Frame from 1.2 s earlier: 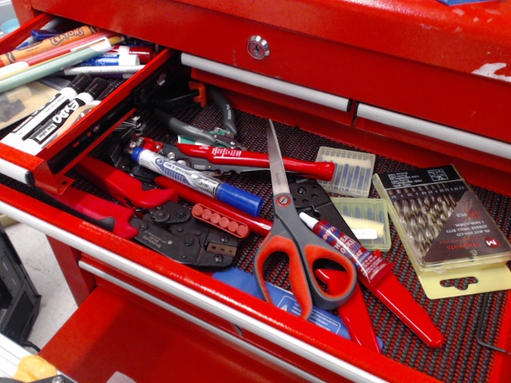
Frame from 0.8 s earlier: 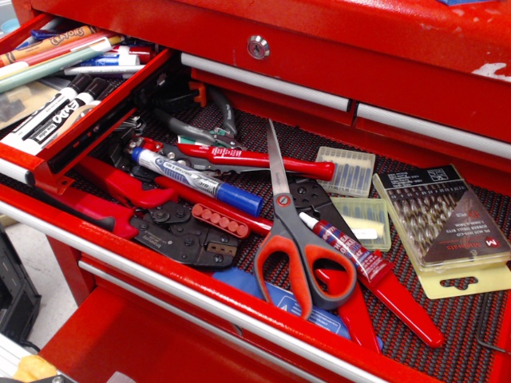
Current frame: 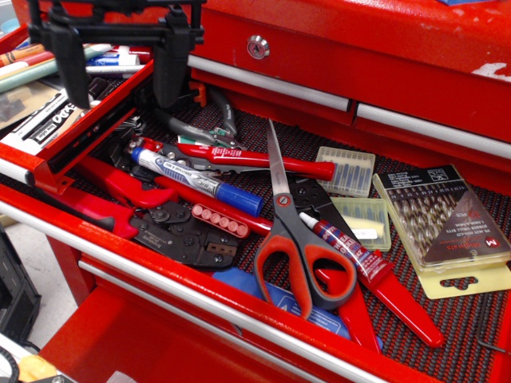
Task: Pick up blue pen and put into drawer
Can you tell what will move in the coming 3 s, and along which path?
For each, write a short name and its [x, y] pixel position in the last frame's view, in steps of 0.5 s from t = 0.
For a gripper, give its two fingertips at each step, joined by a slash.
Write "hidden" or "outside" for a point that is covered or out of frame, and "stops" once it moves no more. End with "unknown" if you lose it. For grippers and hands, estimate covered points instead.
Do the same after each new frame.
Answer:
blue marker pen: [196, 180] [196, 180] [196, 180] [194, 182] [190, 184] [116, 122] [37, 78]
black robot gripper: [81, 108]/[165, 107] [144, 160]/[202, 142] [168, 190]/[214, 170] [170, 193]/[207, 176] [172, 191]/[196, 180] [96, 127]/[125, 120] [18, 70]/[52, 68]

